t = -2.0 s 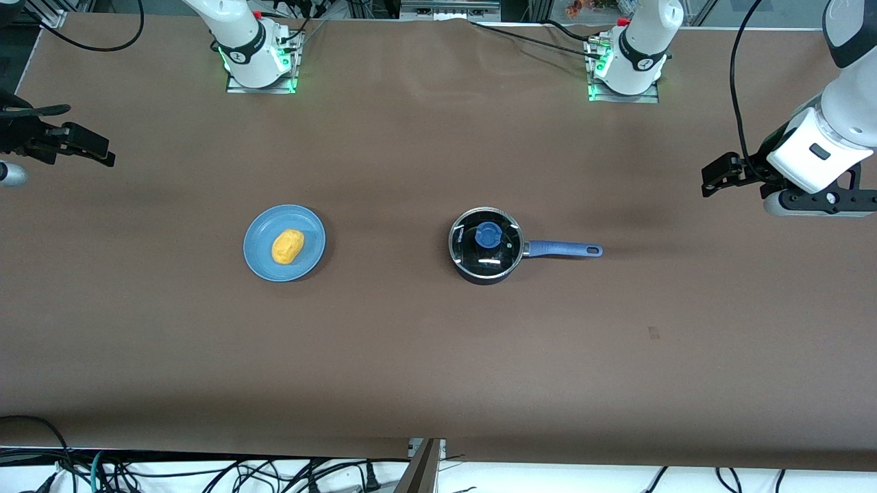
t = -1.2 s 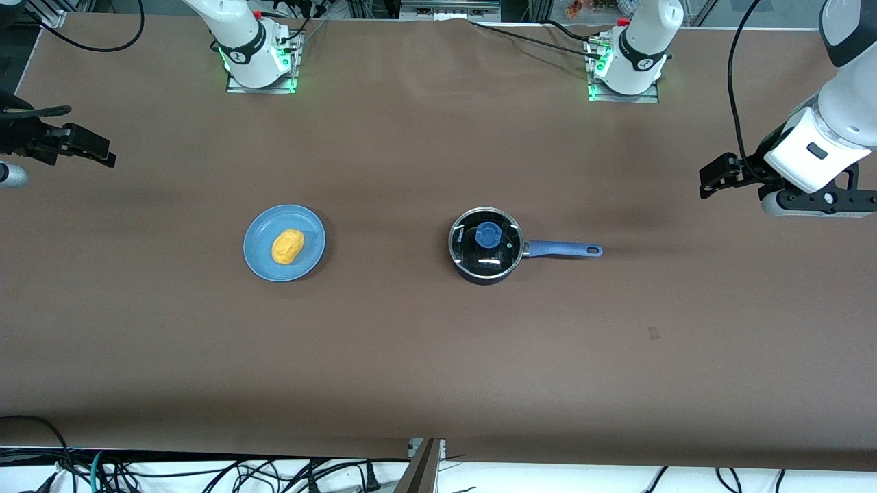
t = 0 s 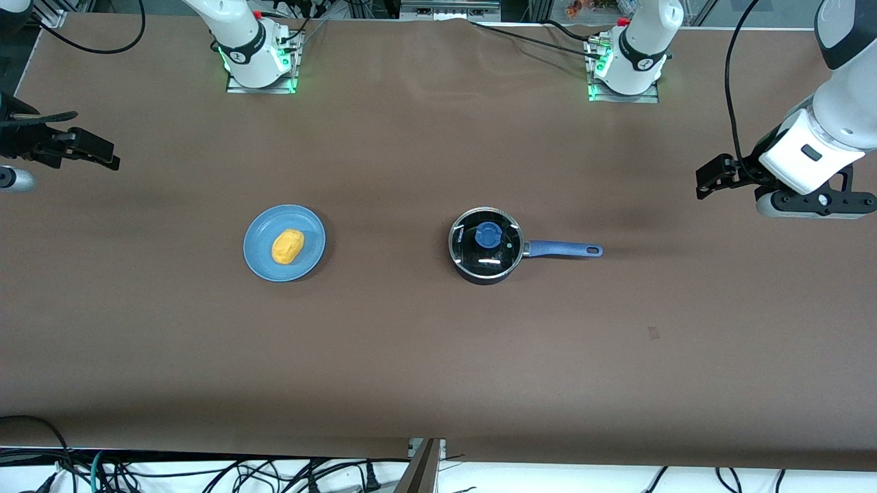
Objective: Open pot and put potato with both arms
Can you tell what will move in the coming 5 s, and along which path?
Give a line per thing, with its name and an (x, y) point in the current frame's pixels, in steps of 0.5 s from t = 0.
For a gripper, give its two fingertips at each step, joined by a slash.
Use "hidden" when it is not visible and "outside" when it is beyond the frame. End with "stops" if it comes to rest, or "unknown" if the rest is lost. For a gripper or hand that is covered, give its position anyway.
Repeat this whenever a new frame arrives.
robot's left gripper: (700, 194)/(754, 195) (700, 194)/(753, 195) (699, 194)/(753, 196) (699, 194)/(753, 196) (689, 200)/(741, 201) (637, 200)/(684, 201) (550, 212)/(592, 206) (479, 219)/(518, 209) (472, 235)/(509, 226) (474, 236)/(506, 228) (476, 235)/(501, 229)

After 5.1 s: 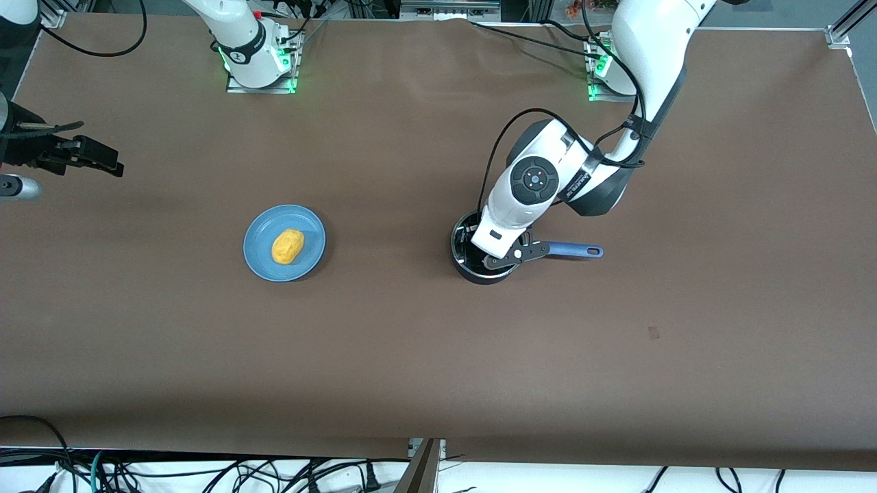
glass lid with blue knob: (486, 241) (521, 235) (556, 229) (591, 227) (627, 234) (663, 242) (675, 246) (678, 249) stops
yellow potato: (288, 246) (288, 246) (288, 246) (288, 246) (288, 246) (288, 246) (309, 244) (339, 241) (370, 238) (417, 237) (474, 238)
robot's left gripper: (476, 235)/(501, 229) (477, 235)/(502, 229) (507, 217)/(536, 214) (611, 211)/(642, 212) (652, 214)/(680, 218) (664, 227)/(689, 233) (679, 243)/(705, 249) (690, 242)/(730, 252) (701, 231)/(750, 246) (698, 182)/(754, 198) (713, 191)/(763, 197)
robot's right gripper: (66, 170)/(119, 171) (86, 183)/(136, 184) (149, 218)/(193, 220) (221, 230)/(258, 245) (256, 228)/(285, 249) (266, 227)/(293, 248) (272, 232)/(297, 252) (281, 240)/(298, 253) (335, 235)/(356, 248) (437, 217)/(461, 225) (468, 227)/(489, 235)

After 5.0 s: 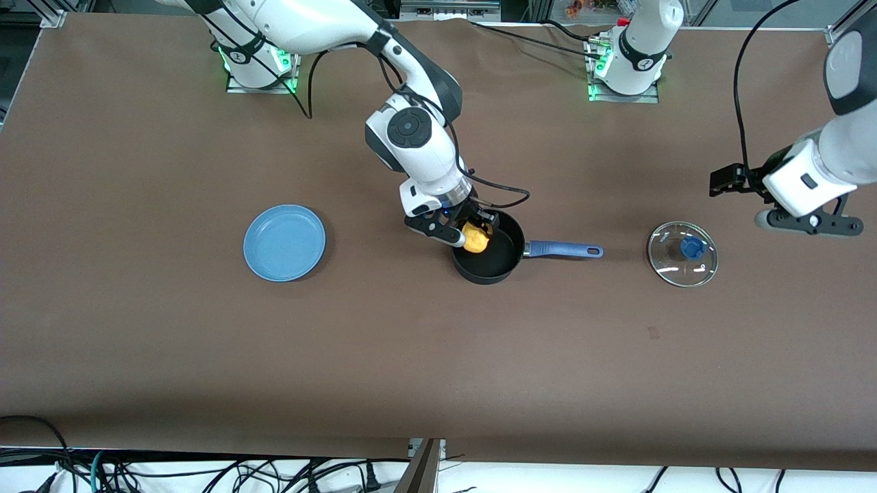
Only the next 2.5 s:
yellow potato: (474, 238) (480, 240) (496, 256) (502, 249) stops
robot's left gripper: (713, 191)/(763, 197) (717, 181)/(769, 186) (719, 181)/(772, 188) (742, 178)/(798, 186) (737, 182)/(792, 191) (736, 182)/(792, 191)
robot's right gripper: (468, 227)/(489, 235) (471, 228)/(496, 236) (435, 230)/(473, 240) (304, 248)/(350, 248) (152, 233)/(202, 229) (77, 171)/(135, 171)

